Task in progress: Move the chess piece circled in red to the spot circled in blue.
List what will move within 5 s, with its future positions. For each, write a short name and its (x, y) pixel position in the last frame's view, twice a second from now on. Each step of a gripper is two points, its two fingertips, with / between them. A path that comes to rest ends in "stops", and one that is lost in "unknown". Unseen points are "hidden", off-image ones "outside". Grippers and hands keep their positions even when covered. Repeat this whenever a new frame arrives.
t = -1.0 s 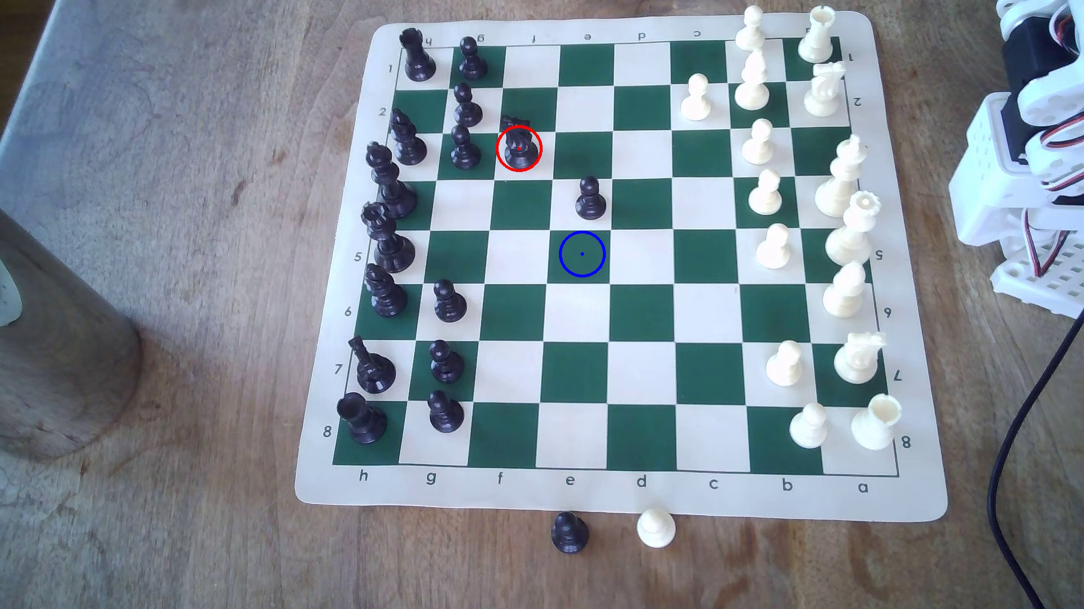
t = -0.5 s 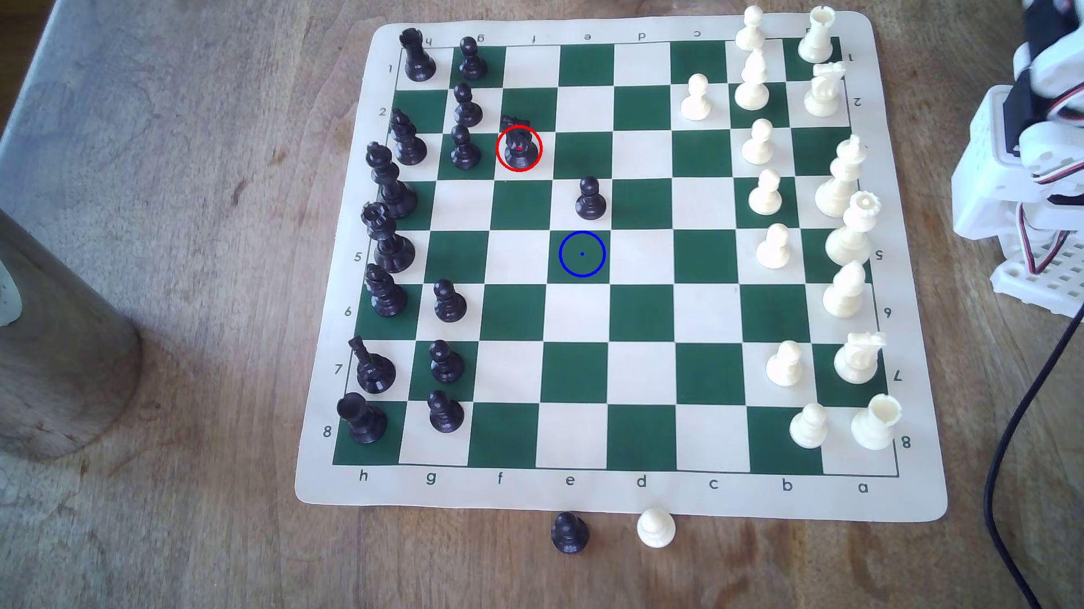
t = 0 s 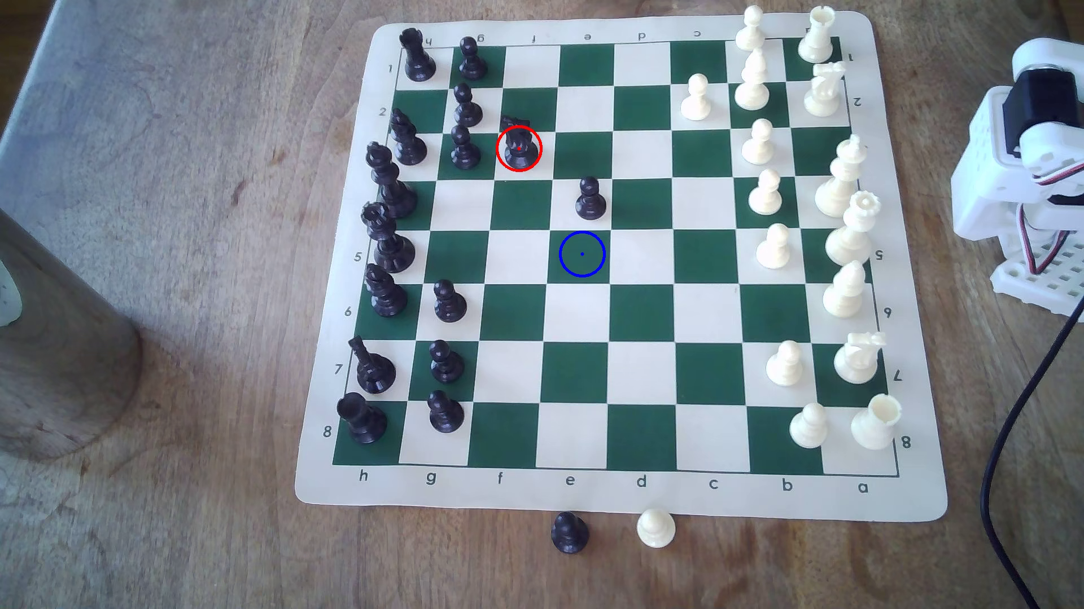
black chess knight: (520, 144) (520, 144) (520, 144) (520, 144) (520, 144) (520, 144) (520, 144) (520, 142) (513, 127) (559, 190) (569, 229)
gripper: outside outside (665, 13)/outside (555, 63)/(560, 44) (506, 101)/(511, 77) (511, 118)/(517, 91) (503, 147)/(509, 121) (502, 140)/(503, 136) (499, 130)/(500, 125) (542, 202)/(542, 197) (547, 239)/(547, 234)

